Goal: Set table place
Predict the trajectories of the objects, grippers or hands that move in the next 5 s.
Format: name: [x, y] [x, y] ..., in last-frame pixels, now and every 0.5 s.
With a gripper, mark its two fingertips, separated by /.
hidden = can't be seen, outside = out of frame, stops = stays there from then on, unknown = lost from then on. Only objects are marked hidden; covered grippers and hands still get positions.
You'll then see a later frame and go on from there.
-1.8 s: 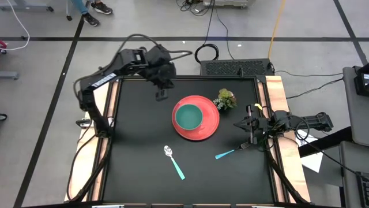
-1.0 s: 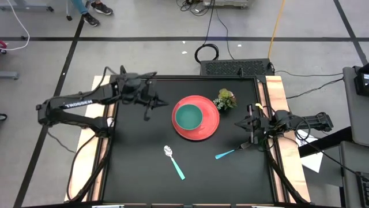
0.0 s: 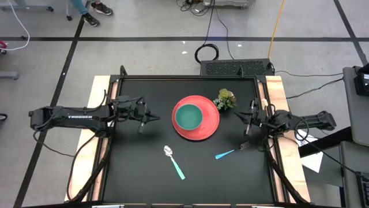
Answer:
right gripper: [234, 113]/[234, 112] [228, 106]/[228, 104] [214, 105]/[215, 103] [209, 104]/[209, 102] [203, 103]/[203, 101] [197, 102]/[198, 100] [195, 103]/[196, 101] [193, 104]/[194, 101] [193, 105]/[195, 101] [194, 106]/[197, 101] [195, 108]/[200, 101]

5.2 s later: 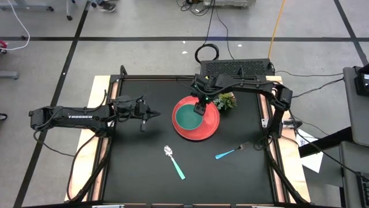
green cup: [189, 117] [189, 117] [189, 117] [190, 118] [193, 120] [195, 121] [197, 117] stops
right gripper: [196, 108]/[201, 101] [196, 109]/[201, 102] [196, 110]/[202, 103] [197, 111]/[201, 105] [197, 112]/[200, 108] [198, 111]/[200, 108] [201, 108]/[202, 105] [202, 107]/[203, 104] [201, 108]/[203, 104] [199, 110]/[204, 102] [197, 107]/[202, 100]

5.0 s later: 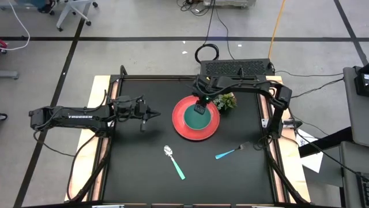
left gripper: [161, 114]/[161, 113] [161, 114]/[161, 113] [161, 115]/[160, 113] [161, 115]/[160, 113] [161, 115]/[160, 113] [160, 112]/[159, 110] [156, 112]/[156, 110] [155, 116]/[155, 114] [155, 120]/[155, 119] stops
right gripper: [197, 107]/[202, 100] [195, 104]/[200, 96] [194, 103]/[198, 96] [202, 104]/[205, 97] [213, 110]/[217, 101] [221, 113]/[223, 105] [225, 117]/[226, 115] [225, 124]/[226, 122] [225, 131]/[225, 130] [225, 132]/[225, 130] [228, 136]/[227, 133]

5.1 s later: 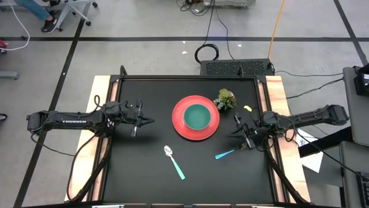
fork with blue handle: [233, 150] [233, 150] [233, 150] [233, 150] [233, 150] [233, 150] [233, 150] [233, 150] [233, 150] [231, 148] [227, 145]
right gripper: [229, 137]/[228, 134] [228, 138]/[226, 134] [227, 138]/[225, 133] [227, 140]/[224, 134] [229, 144]/[227, 138] [224, 151]/[222, 145] [221, 157]/[218, 151] [221, 159]/[218, 153] [220, 158]/[218, 153] [218, 155]/[217, 152] [215, 151]/[214, 147]

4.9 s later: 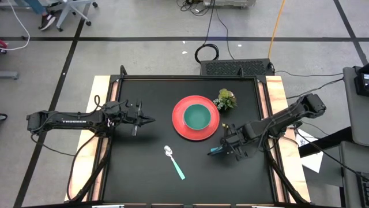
fork with blue handle: [228, 146] [223, 141] [220, 139] [220, 140] [218, 139] [214, 136] [210, 128] [204, 116] [198, 112] [204, 117] [212, 120]
right gripper: [216, 152]/[214, 148] [211, 145]/[210, 142] [210, 144]/[209, 141] [213, 147]/[211, 145] [214, 146]/[211, 144] [211, 143]/[209, 142] [208, 135]/[205, 133] [202, 122]/[199, 121] [196, 120]/[193, 118] [202, 125]/[200, 123] [211, 127]/[208, 126]

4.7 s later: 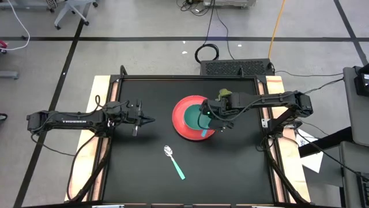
fork with blue handle: [210, 120] [213, 119] [216, 119] [218, 118] [215, 118] [213, 117] [211, 118] [206, 115] [194, 111] [183, 110] [178, 109]
right gripper: [208, 128]/[205, 126] [212, 127]/[209, 126] [216, 126]/[213, 125] [219, 125]/[216, 125] [216, 125]/[213, 125] [214, 125]/[211, 124] [211, 125]/[208, 125] [205, 122]/[202, 121] [194, 119]/[191, 118] [184, 118]/[181, 117] [178, 116]/[175, 116]

